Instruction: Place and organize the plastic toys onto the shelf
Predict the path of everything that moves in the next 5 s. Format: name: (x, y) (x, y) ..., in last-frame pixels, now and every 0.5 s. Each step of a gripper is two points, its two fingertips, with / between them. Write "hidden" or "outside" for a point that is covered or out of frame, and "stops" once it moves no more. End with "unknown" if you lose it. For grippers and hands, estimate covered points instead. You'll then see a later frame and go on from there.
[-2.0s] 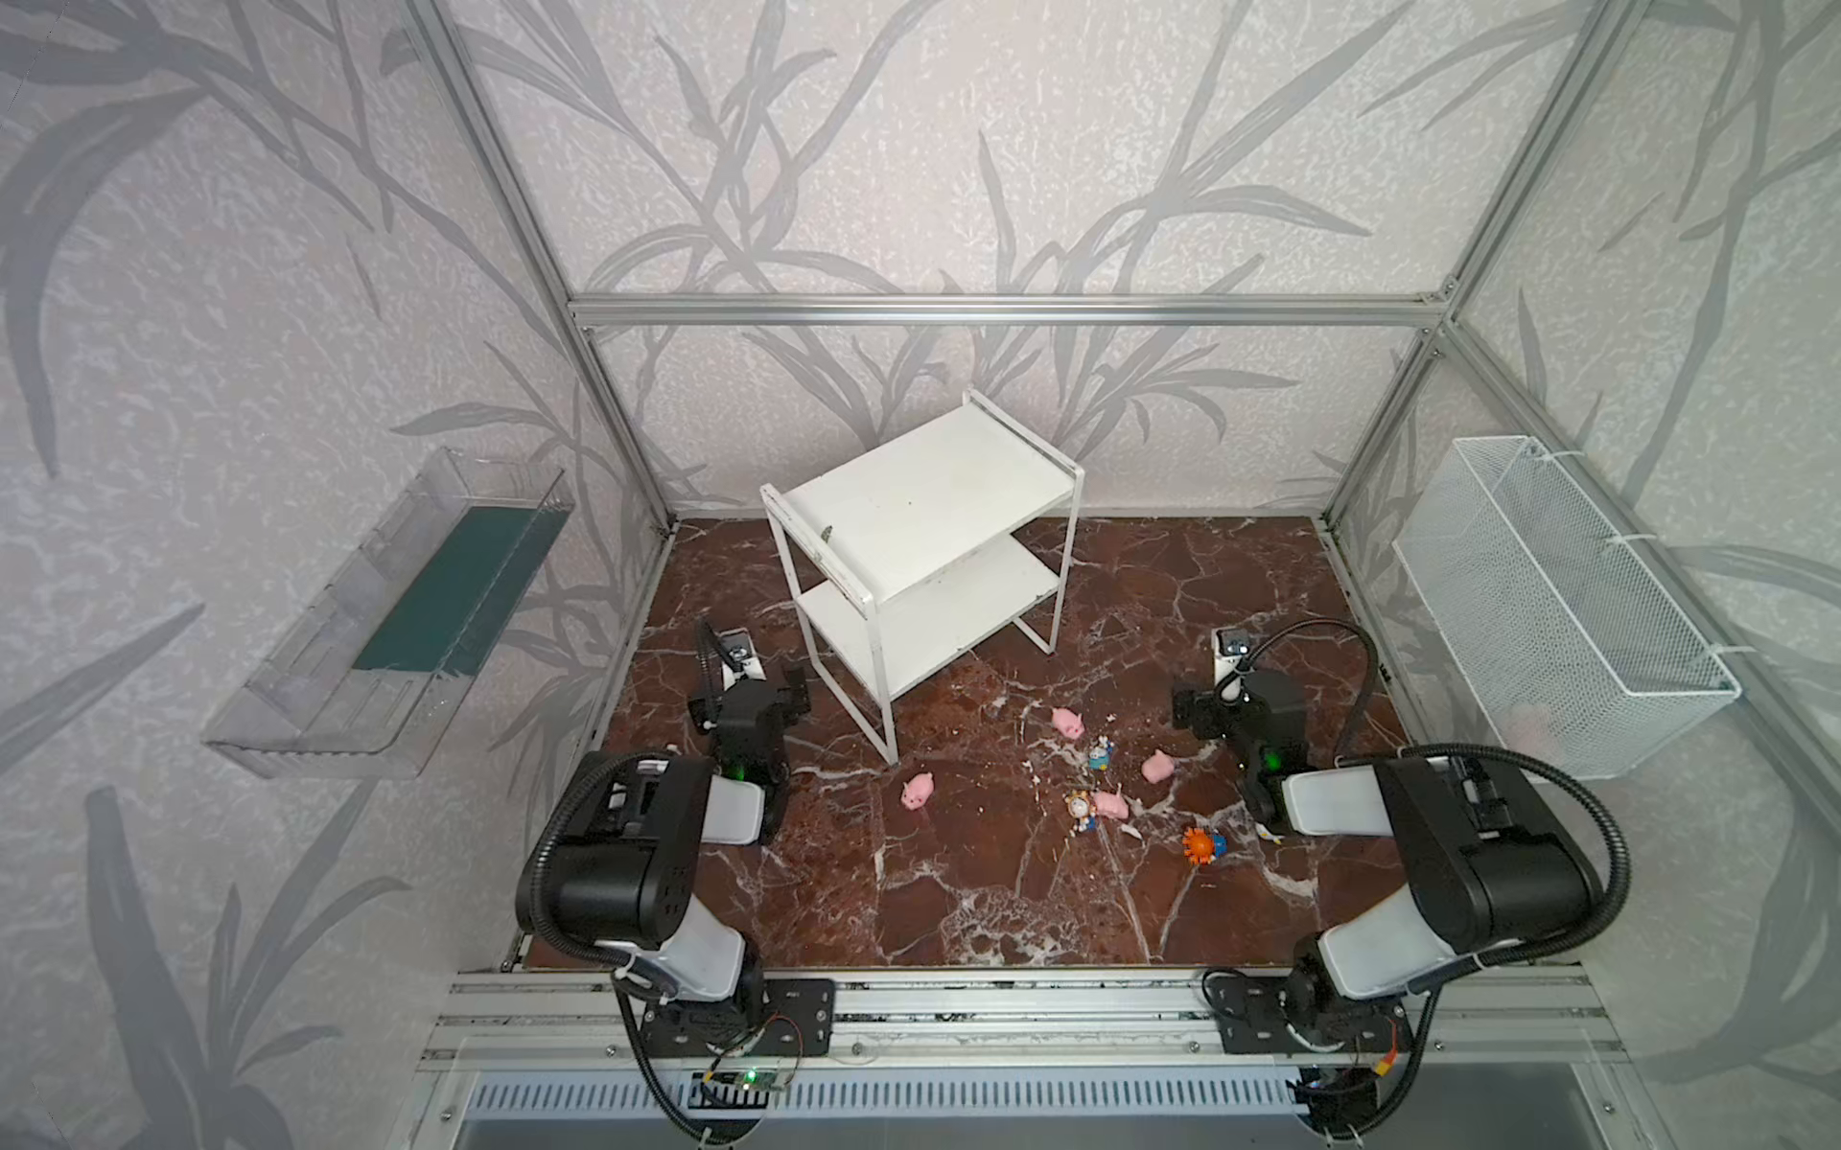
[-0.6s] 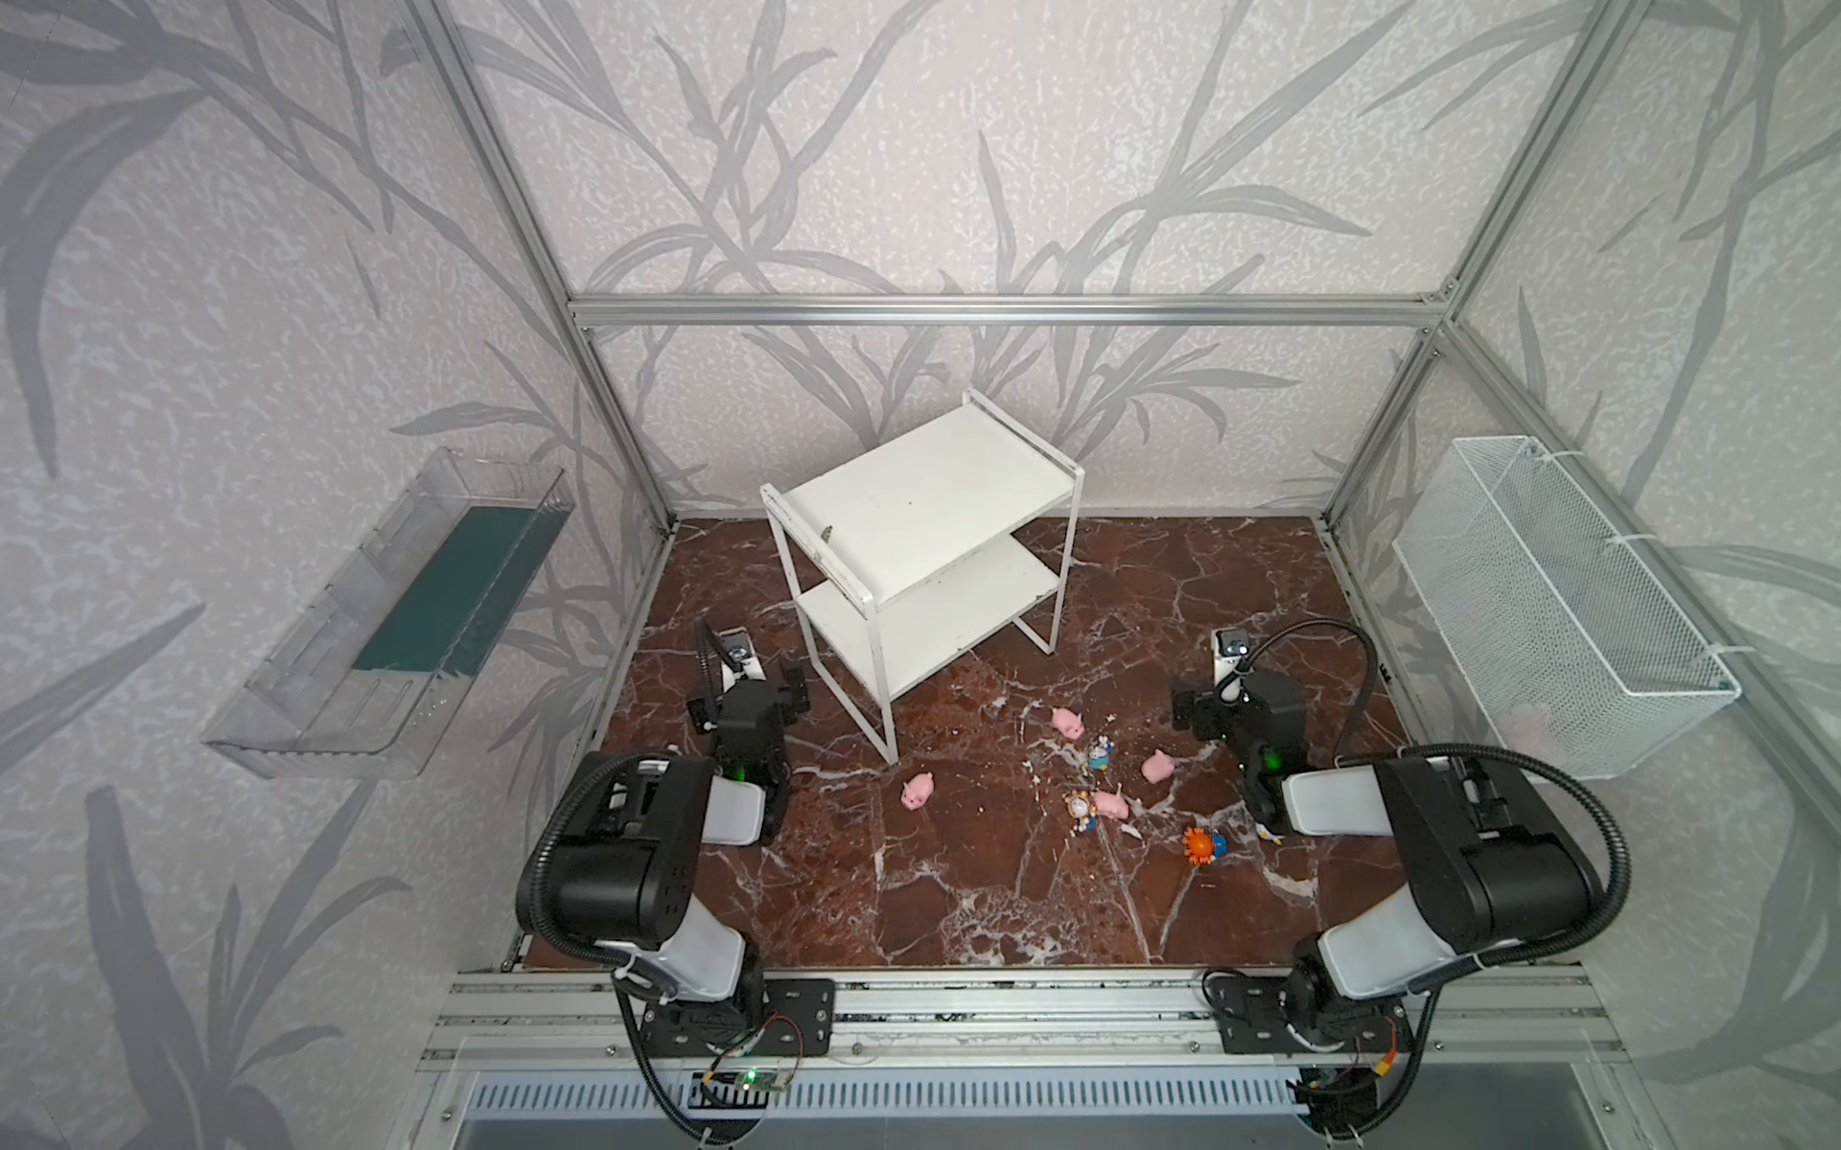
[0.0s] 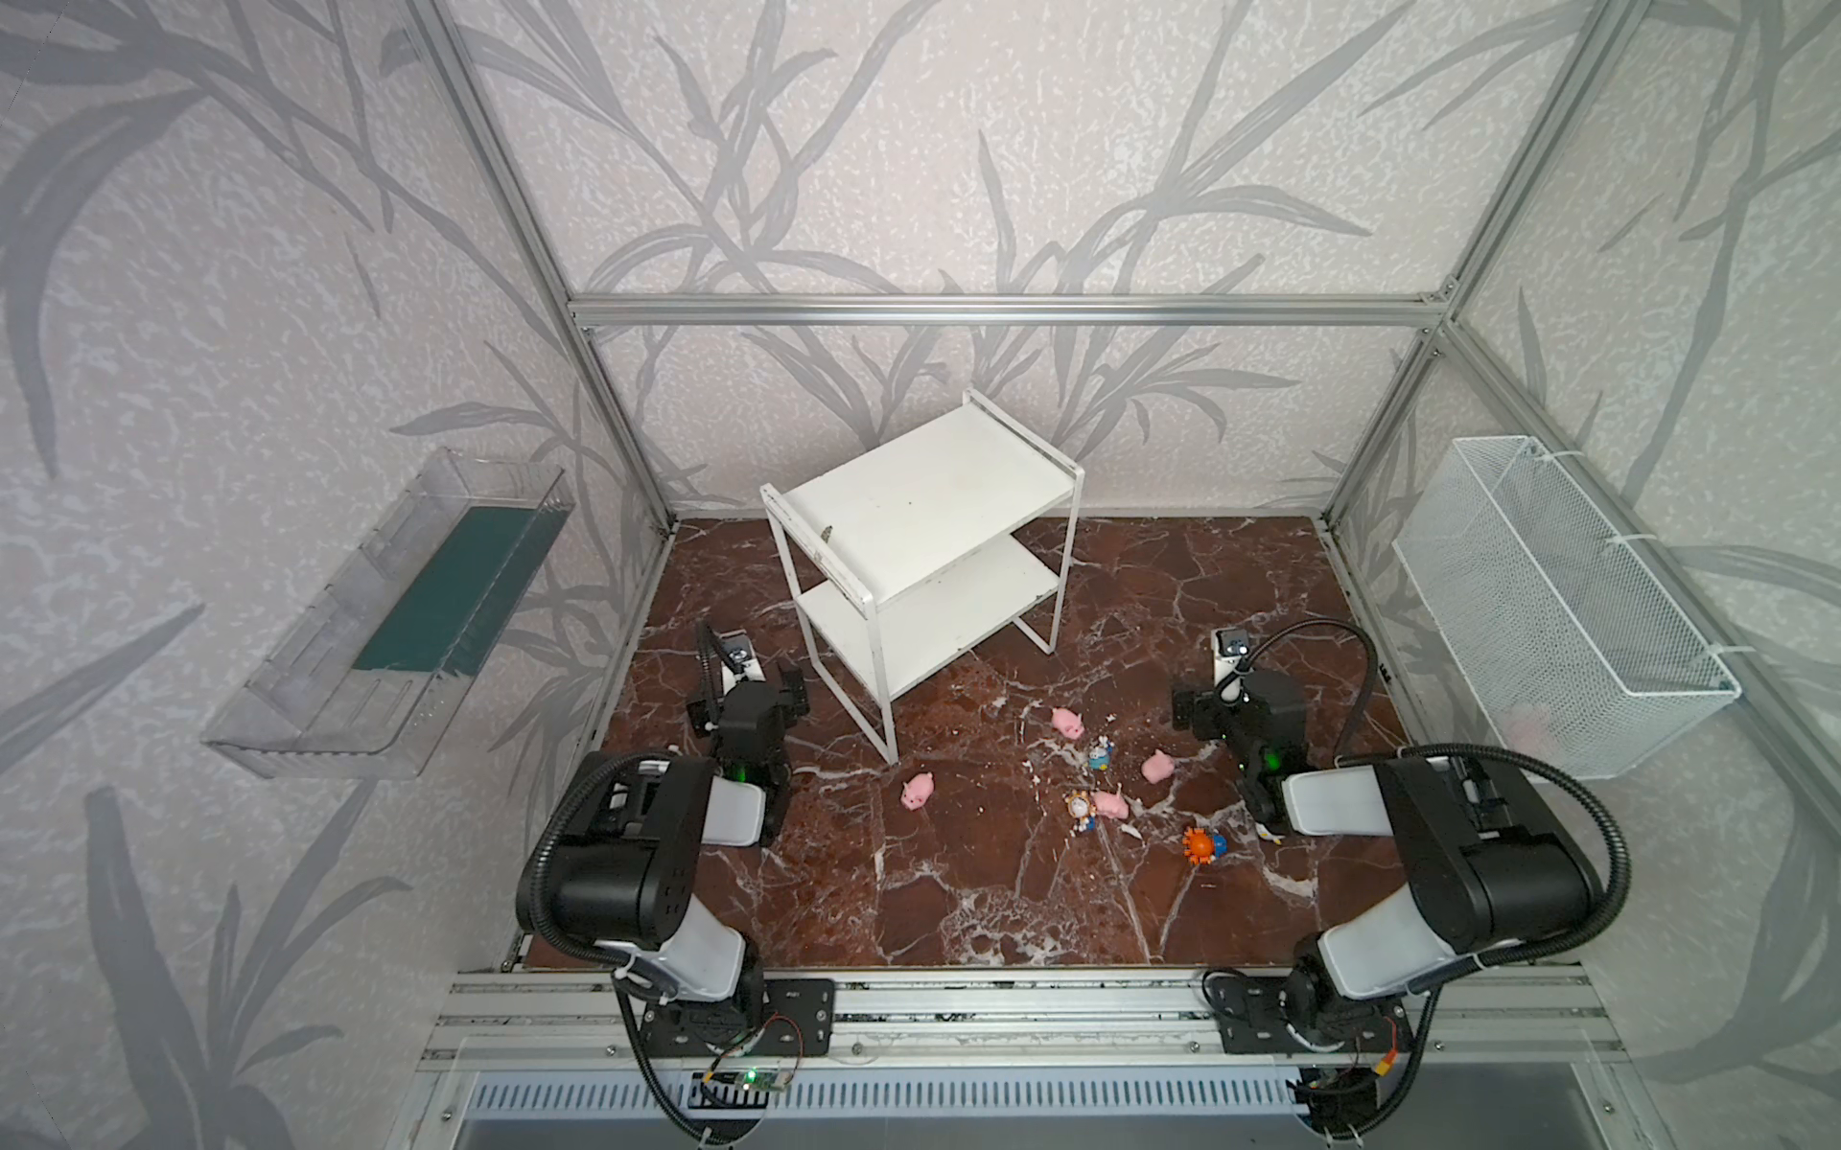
robot's left gripper: (708, 675)/(778, 660) (697, 633)/(772, 613) (646, 653)/(727, 612) (731, 676)/(815, 672) (819, 699)/(884, 723) (892, 742)/(935, 793) (938, 758)/(983, 813) (970, 739)/(1015, 798) stops
robot's right gripper: (1181, 677)/(1247, 670) (1181, 677)/(1247, 670) (1181, 677)/(1247, 670) (1169, 667)/(1233, 655) (1115, 702)/(1169, 685) (1080, 733)/(1113, 721) (1072, 740)/(1105, 725) (1089, 757)/(1121, 747) (1106, 754)/(1137, 747) (1113, 739)/(1152, 729) (1118, 758)/(1159, 745)

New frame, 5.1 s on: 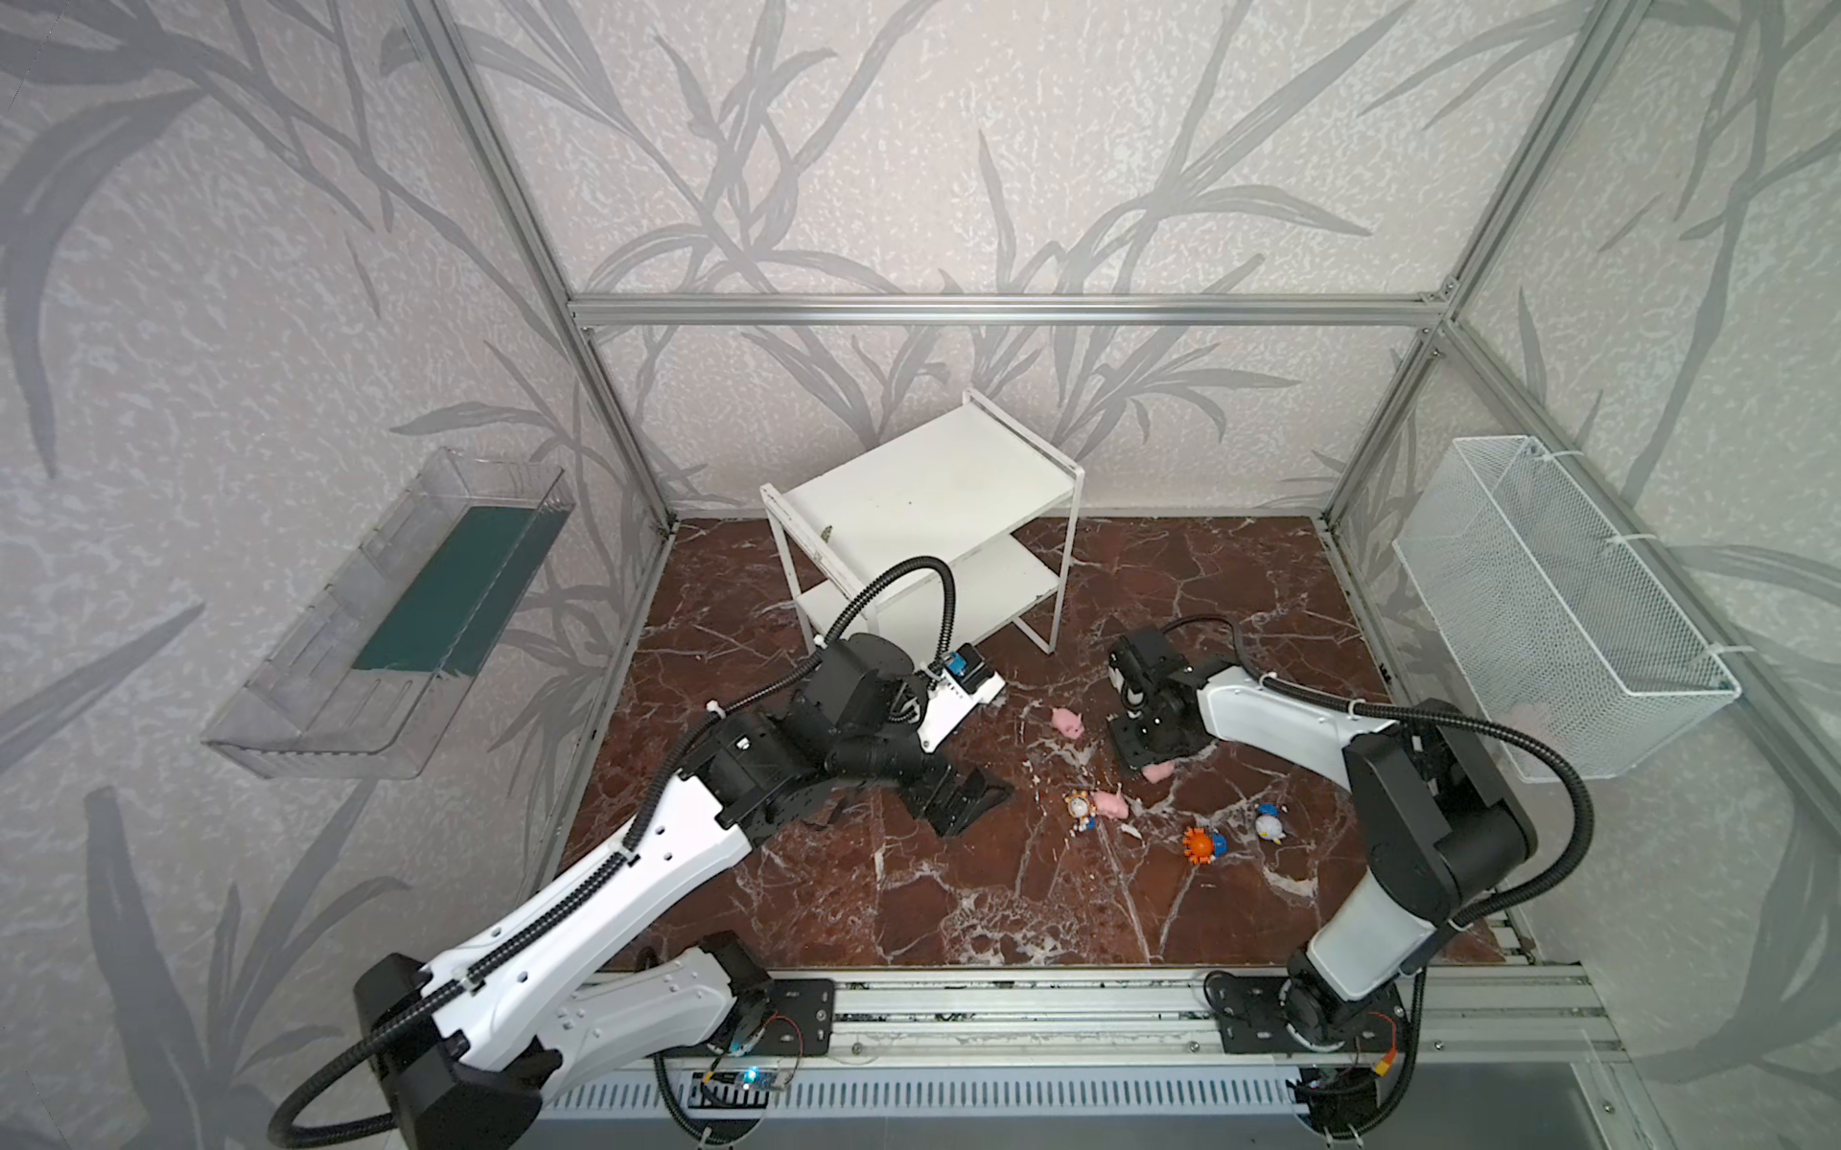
robot's right gripper: (1123, 755)/(1164, 741) (1142, 703)/(1183, 689) (1148, 705)/(1186, 696) (1117, 691)/(1146, 695) (1103, 668)/(1128, 674) (1097, 661)/(1121, 666) (1100, 684)/(1131, 683) (1103, 699)/(1130, 700) (1102, 688)/(1120, 689) (1098, 693)/(1115, 692) (1088, 704)/(1103, 701)

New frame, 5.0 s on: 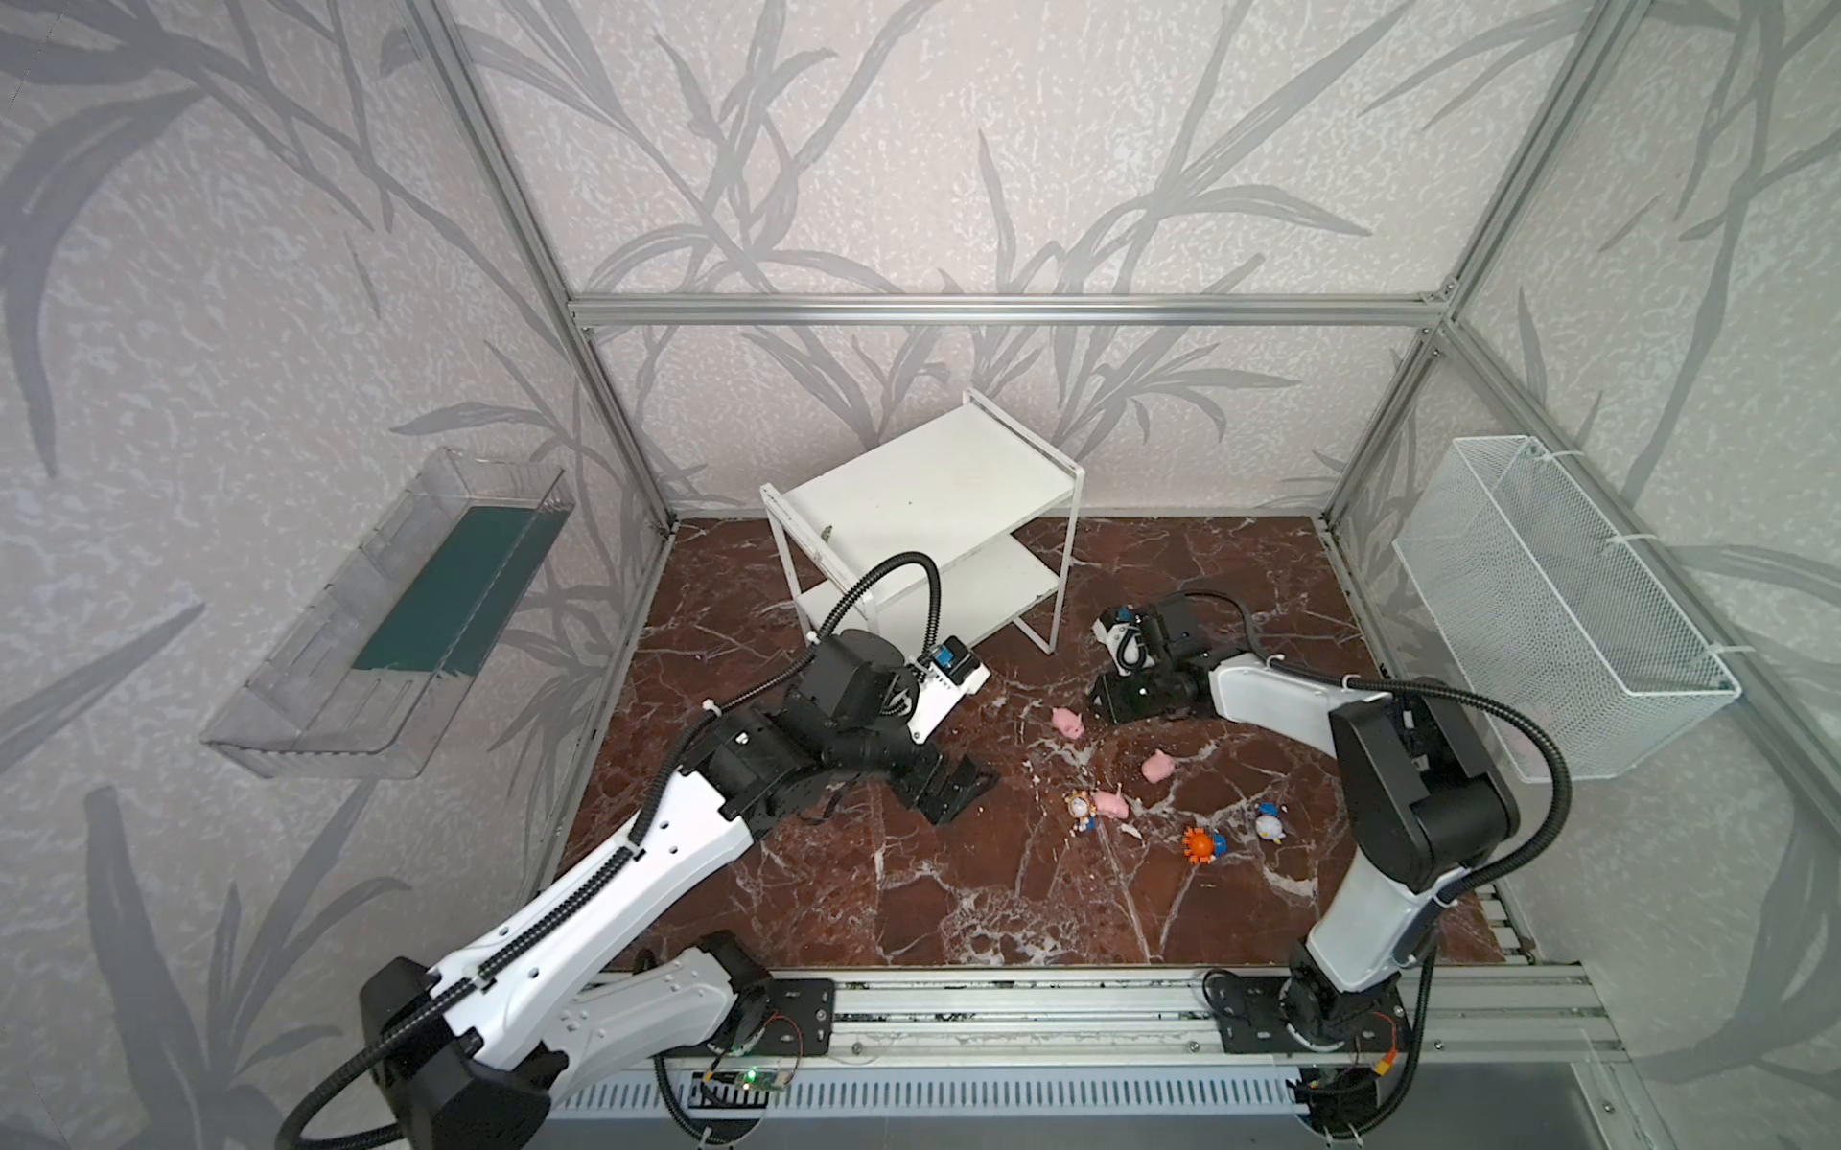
robot's left gripper: (950, 718)/(998, 776) (954, 720)/(1000, 780) (964, 727)/(1003, 784) (965, 730)/(999, 790) (986, 762)/(998, 788) (989, 772)/(995, 785) (982, 762)/(992, 786) (985, 773)/(986, 775) (979, 756)/(979, 757) stops
robot's right gripper: (1088, 704)/(1103, 701) (1042, 719)/(1050, 708) (1010, 788)/(1008, 770) (1009, 781)/(1006, 761) (1006, 787)/(1001, 767) (1001, 792)/(997, 771) (998, 798)/(994, 776) (997, 796)/(993, 774) (998, 814)/(989, 758) (971, 800)/(982, 735) (969, 778)/(992, 720)

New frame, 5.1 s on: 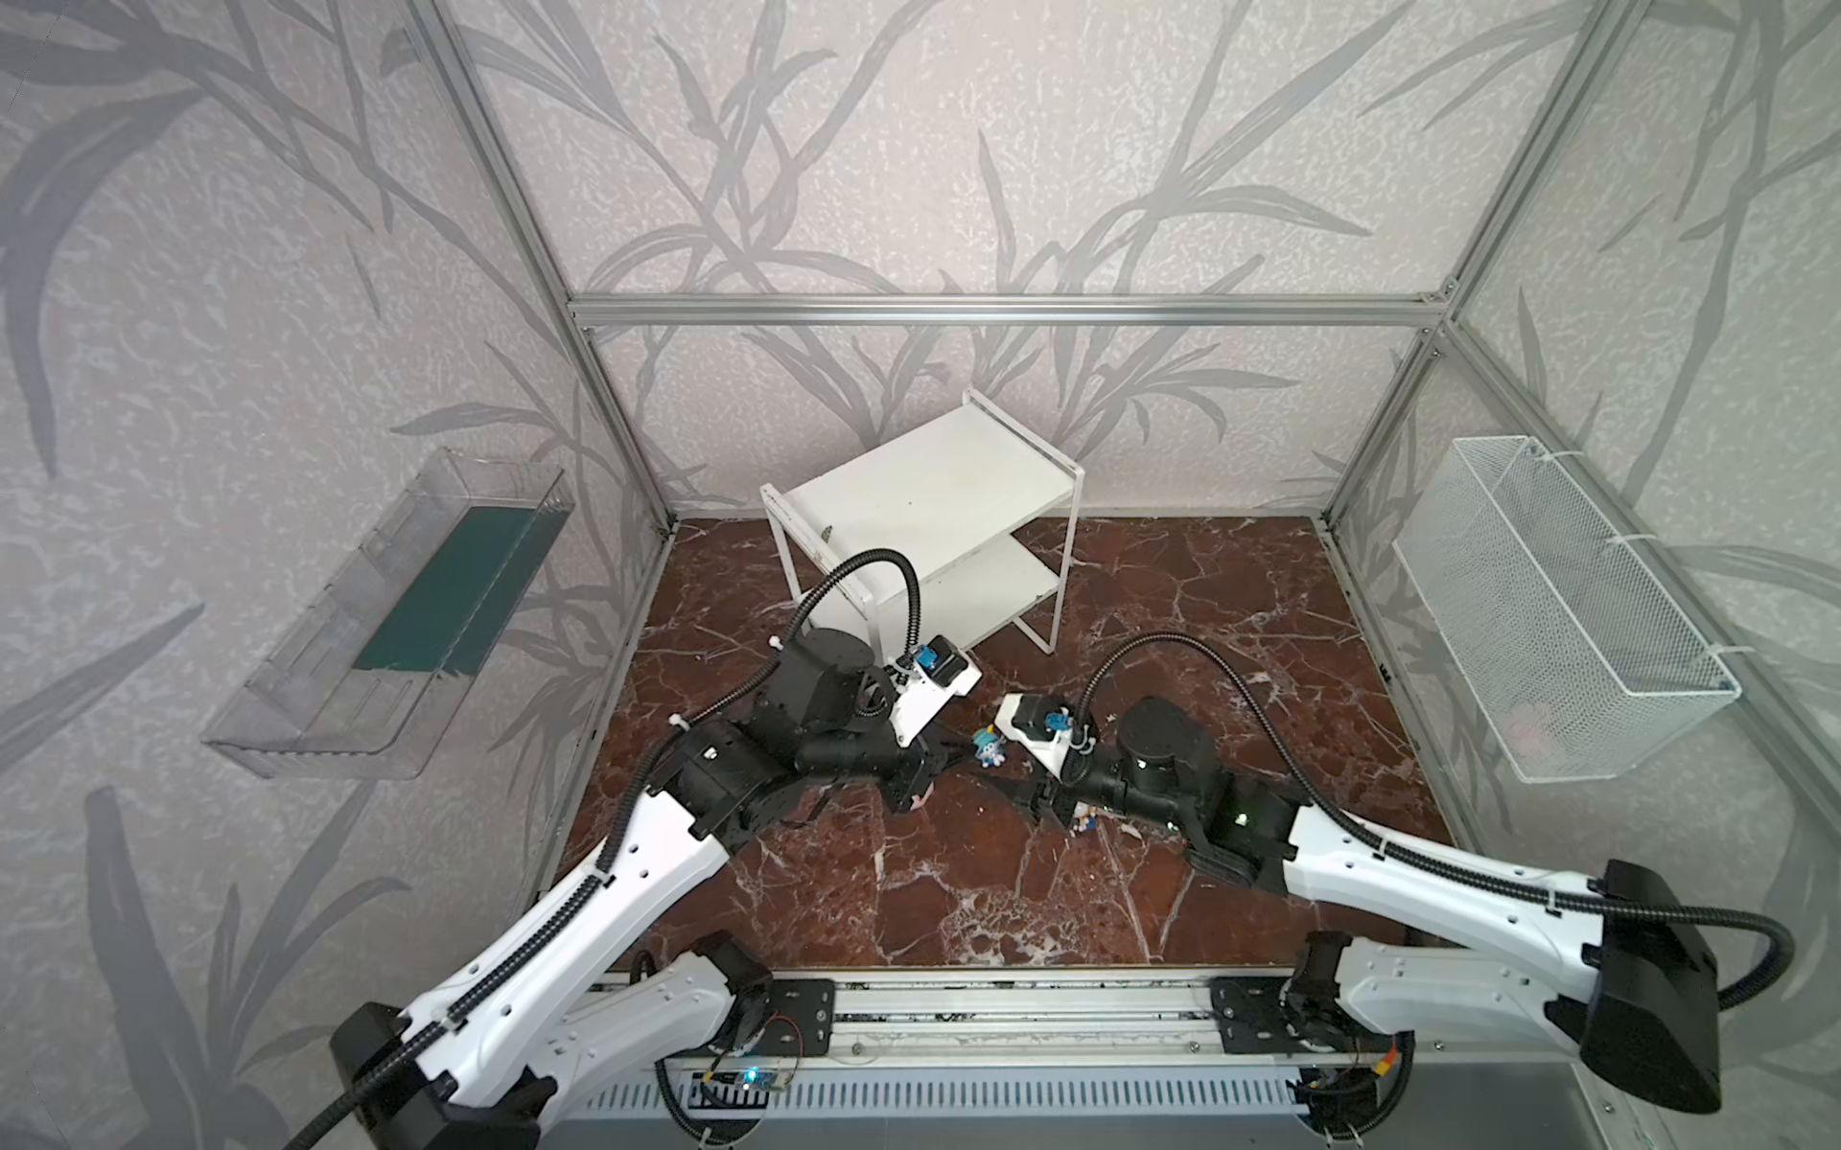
small teal toy figure: (987, 747) (987, 746) (987, 745) (987, 745) hidden hidden hidden (972, 641) (943, 641) (906, 641) (897, 641)
robot's left gripper: (974, 744)/(975, 745) (974, 744)/(975, 745) (974, 744)/(975, 745) (975, 743)/(975, 744) (974, 742)/(975, 743) (948, 703)/(990, 768) (901, 684)/(958, 743) (848, 699)/(915, 750) stops
robot's right gripper: (971, 771)/(996, 713) (976, 758)/(995, 718) (970, 758)/(985, 725) (968, 753)/(984, 721) (970, 748)/(983, 724) (981, 711)/(995, 690) (1002, 671)/(1017, 655) (970, 658)/(982, 641) (926, 646)/(935, 629) (894, 654)/(902, 637) (883, 656)/(891, 639)

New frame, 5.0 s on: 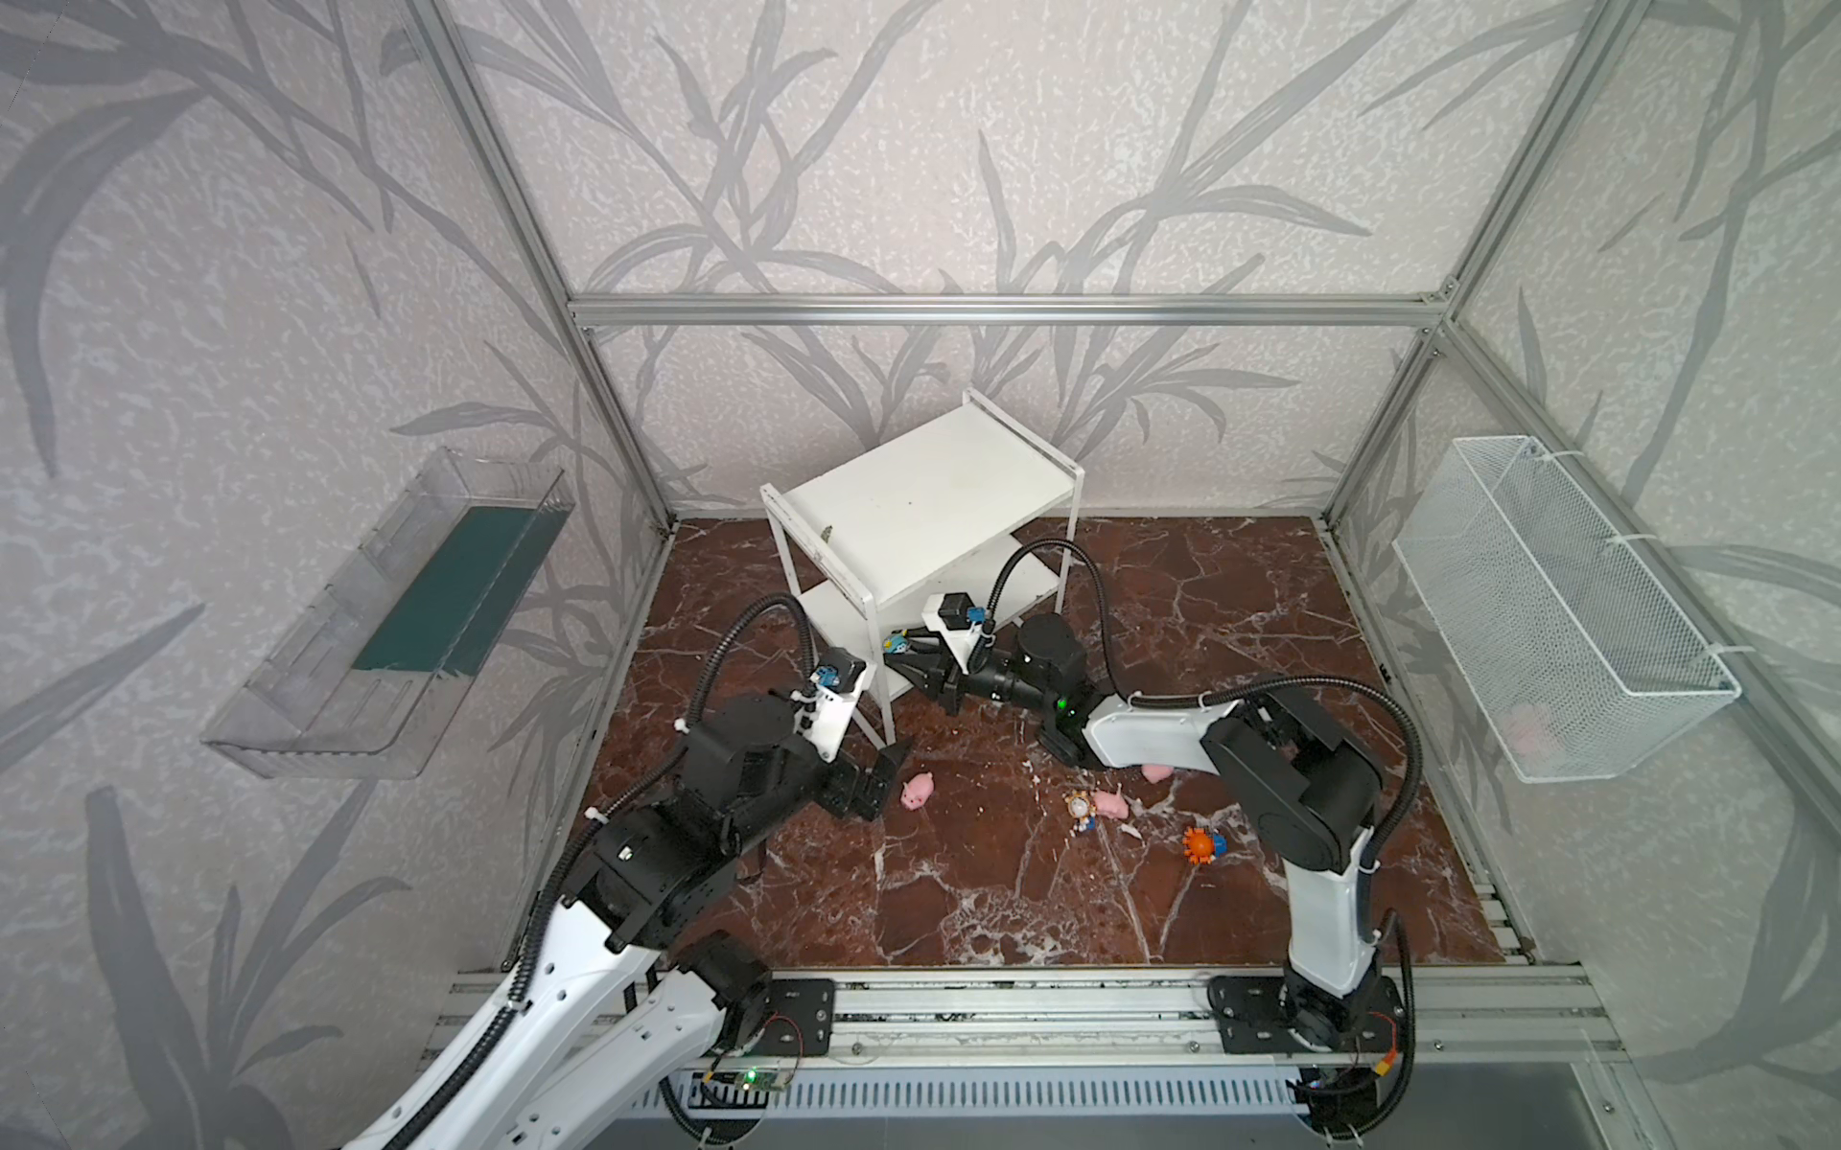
small teal toy figure: (897, 641) hidden hidden hidden hidden hidden hidden hidden (932, 661) (940, 666) (958, 691)
robot's left gripper: (842, 690)/(911, 738) (840, 689)/(910, 737) (839, 687)/(909, 734) (838, 685)/(908, 732) (837, 685)/(908, 732) (837, 685)/(907, 731) (838, 685)/(908, 732) (845, 688)/(914, 735) (845, 687)/(913, 734) (846, 686)/(914, 733) (879, 703)/(938, 756)
robot's right gripper: (883, 656)/(891, 639) (873, 664)/(880, 646) (873, 666)/(881, 646) (872, 667)/(881, 645) (872, 673)/(881, 647) (876, 668)/(882, 653) (916, 672)/(922, 659) (931, 669)/(937, 656) (932, 666)/(938, 653) (934, 660)/(940, 646) (972, 695)/(976, 679)

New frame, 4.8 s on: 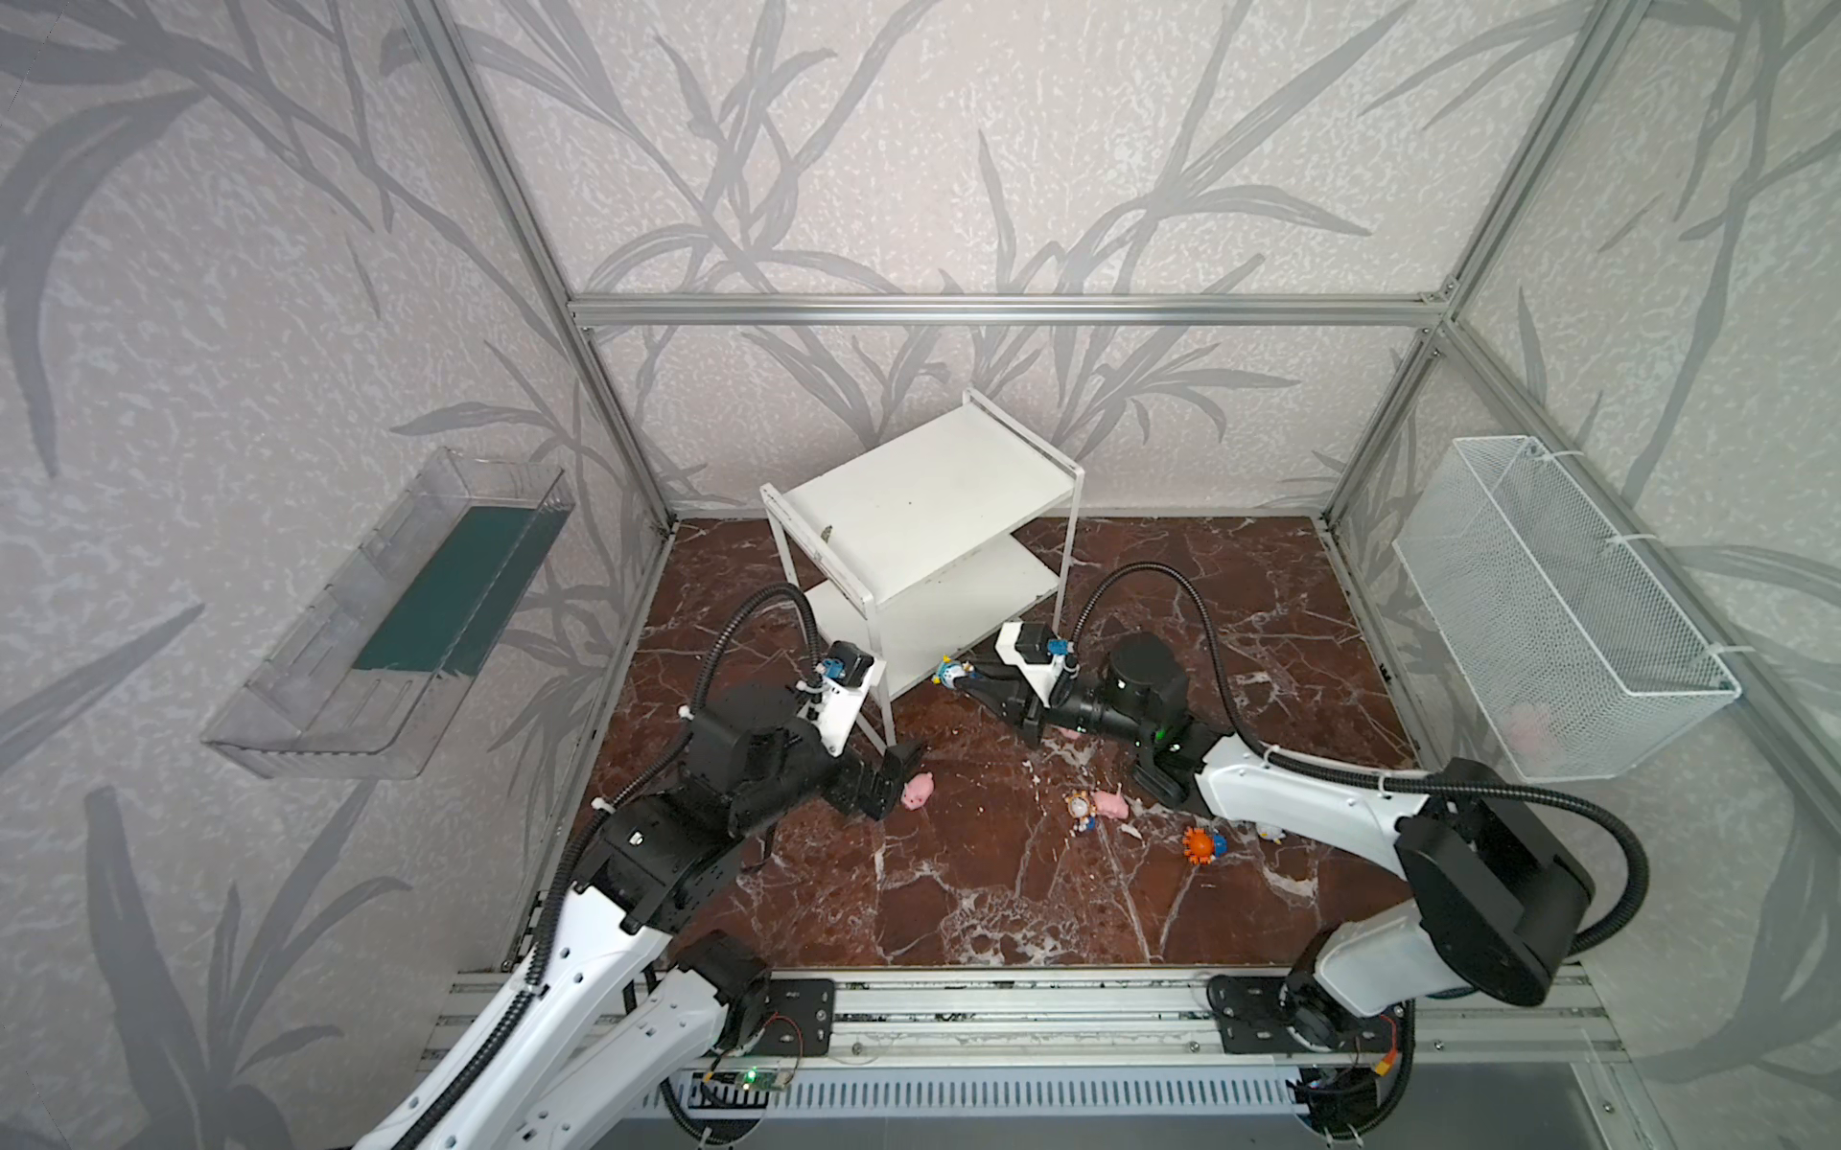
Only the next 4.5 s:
small teal toy figure: (952, 673) (967, 718) (967, 757) (965, 764) (962, 769) (963, 768) (959, 758) (956, 753) (1066, 749) hidden
robot's left gripper: (862, 694)/(926, 743) (906, 720)/(947, 770) (938, 750)/(951, 776) (949, 764)/(959, 789) (952, 770)/(957, 785) (947, 763)/(953, 775) (943, 751)/(950, 760) stops
robot's right gripper: (957, 678)/(963, 663) (984, 722)/(986, 704) (978, 767)/(978, 747) (970, 785)/(969, 765) (963, 787)/(962, 767) (959, 799)/(956, 753) (966, 792)/(970, 737) (962, 777)/(968, 734) (957, 773)/(961, 733) (989, 742)/(1001, 709)

